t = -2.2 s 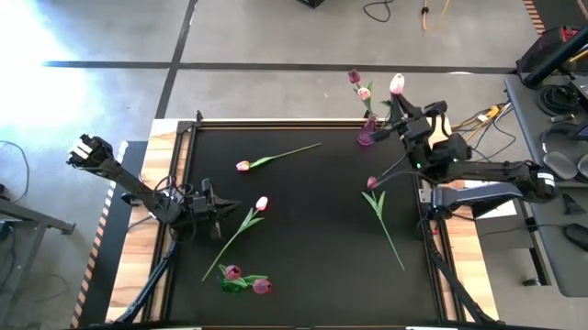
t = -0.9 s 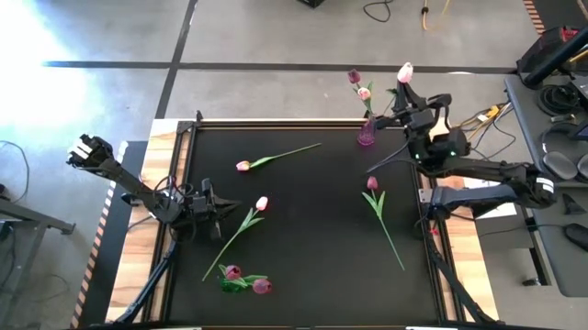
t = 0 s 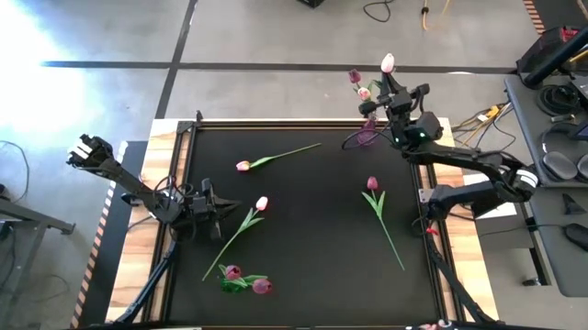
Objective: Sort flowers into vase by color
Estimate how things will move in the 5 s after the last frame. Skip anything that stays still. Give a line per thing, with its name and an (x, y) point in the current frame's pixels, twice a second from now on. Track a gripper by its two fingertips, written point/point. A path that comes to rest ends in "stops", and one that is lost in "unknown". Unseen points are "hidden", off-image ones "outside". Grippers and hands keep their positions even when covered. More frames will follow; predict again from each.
pale pink tulip: (381, 89) (375, 93) (376, 103) (375, 102) stops
dark red tulip: (362, 97) (362, 97) (362, 97) (362, 97) (362, 97) (362, 97) hidden hidden hidden hidden (357, 74)
right gripper: (382, 73)/(386, 72) (374, 79)/(378, 78) (378, 89)/(382, 87) (373, 88)/(382, 84) (369, 87)/(381, 81) (364, 86)/(379, 77) (354, 84)/(367, 74) (350, 82)/(359, 75) (349, 77)/(356, 72) (348, 70)/(354, 66) (347, 62)/(351, 59)

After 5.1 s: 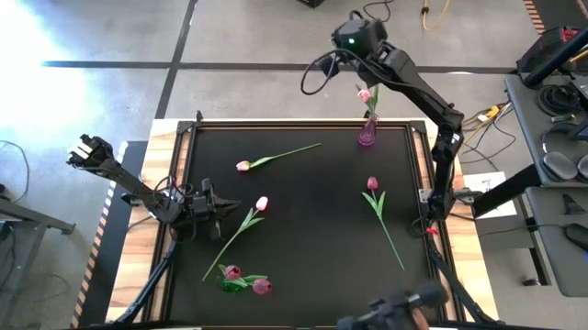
dark red tulip: (357, 74) (331, 74) (302, 128) (274, 206) (250, 244) (236, 258) (229, 265) (224, 270) (230, 253) (238, 235) (239, 230)
left gripper: (242, 202)/(242, 204) (241, 200)/(241, 203) (240, 200)/(240, 203) (240, 200)/(240, 203) (240, 200)/(240, 203) (240, 200)/(240, 203) (240, 200)/(240, 203) (240, 200)/(240, 203) (244, 203)/(242, 208) (239, 204)/(238, 219) (241, 210)/(237, 229)
right gripper: (347, 60)/(351, 58) (326, 55)/(327, 51) (298, 106)/(299, 102) (270, 188)/(271, 185) (245, 241)/(245, 237) (232, 264)/(232, 260) (225, 272)/(224, 268) (219, 277)/(218, 274) (225, 257)/(224, 254) (235, 236)/(234, 232) (235, 230)/(234, 227)

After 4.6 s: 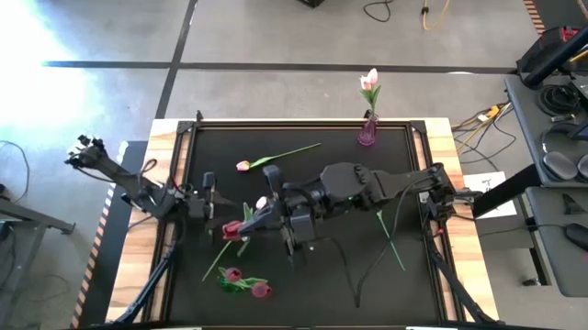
dark red tulip: (240, 232) (238, 230) (237, 227) (233, 225) (237, 221) (230, 207) (214, 221) (198, 235) (202, 243) (207, 253) (208, 257)
left gripper: (238, 204)/(237, 221) (242, 212)/(237, 231) (246, 219)/(236, 242) (249, 220)/(238, 243) (246, 215)/(245, 219) (236, 206)/(236, 209) (223, 220)/(222, 223) (209, 234)/(208, 236) (211, 241)/(210, 244) (214, 249)/(214, 252) (212, 253)/(212, 256)
right gripper: (237, 232)/(236, 228) (235, 230)/(234, 226) (232, 228)/(231, 225) (231, 226)/(231, 223) (239, 225)/(234, 214) (238, 218)/(234, 202) (251, 207)/(249, 196) (264, 196)/(263, 190) (281, 187)/(281, 184) stops

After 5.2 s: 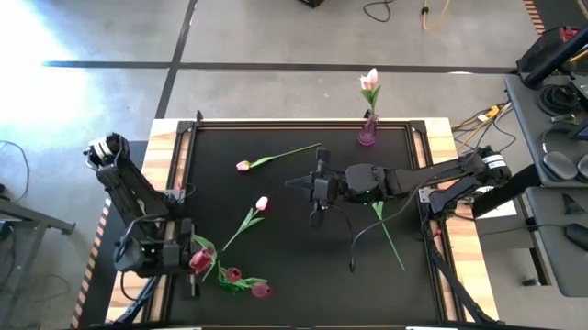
dark red tulip: (208, 258) (210, 275) (220, 280) (219, 282) (219, 269) (230, 248) (230, 258) (223, 268) (215, 273) stops
mauve tulip: (250, 287) (250, 287) (250, 288) (250, 289) (250, 287) (252, 252) (252, 263) (233, 286) (216, 303) (221, 303) (221, 303)
dark red tulip: (231, 277) (231, 277) (235, 276) (234, 275) (234, 270) (239, 246) (238, 253) (232, 266) (226, 277) stops
left gripper: (211, 254)/(211, 257) (214, 268)/(214, 270) (215, 264)/(210, 285) (214, 265)/(207, 289) (213, 245)/(207, 270) (224, 234)/(222, 245) (226, 242)/(224, 250) (226, 244)/(220, 259) (226, 240)/(219, 260) (229, 224)/(225, 237) (233, 218)/(227, 230)
right gripper: (284, 184)/(284, 182) (284, 184)/(284, 182) (284, 184)/(284, 182) (284, 184)/(284, 182) (285, 184)/(285, 182) (278, 188)/(278, 184) (276, 195)/(276, 187) (276, 196)/(276, 187) (276, 195)/(276, 186) (279, 192)/(279, 183) (287, 191)/(287, 184)

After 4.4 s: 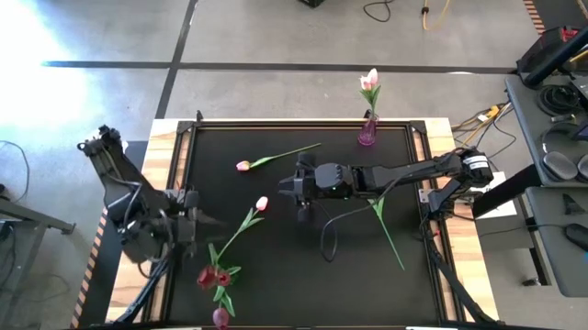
pale pink tulip: (241, 230) (241, 230) (241, 230) (241, 230) (241, 230) (242, 229) (251, 217) (260, 190) (261, 185) (261, 186) (272, 175)
left gripper: (228, 225)/(224, 238) (232, 219)/(227, 232) (237, 214)/(229, 225) (241, 213)/(231, 223) (241, 226)/(228, 238) (236, 233)/(232, 237) (244, 221)/(242, 225) (258, 190)/(258, 194) (261, 184)/(261, 188) (262, 185)/(262, 189) (264, 183)/(264, 192)
right gripper: (277, 192)/(277, 182) (285, 191)/(285, 183) (293, 189)/(293, 184) (301, 187)/(301, 184) (309, 183)/(309, 180) (311, 182)/(311, 180) (314, 184)/(314, 181) (307, 186)/(308, 179) (286, 188)/(287, 180) (263, 191)/(264, 182) (272, 176)/(273, 171)

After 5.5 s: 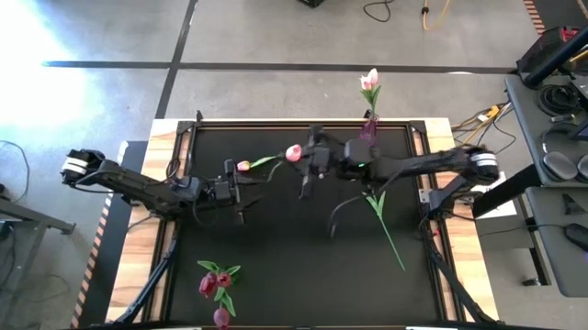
pale pink tulip: (285, 160) (351, 121) (386, 98) (385, 94) (384, 93) (384, 92) (382, 92) (375, 93) (378, 98) stops
right gripper: (283, 159)/(284, 156) (351, 115)/(354, 112) (383, 82)/(386, 80) (382, 78)/(386, 76) (382, 77)/(386, 75) (382, 77)/(386, 75) (381, 77)/(384, 75) (372, 82)/(376, 79) (375, 87)/(384, 81) (379, 90)/(393, 80) (373, 101)/(388, 91)

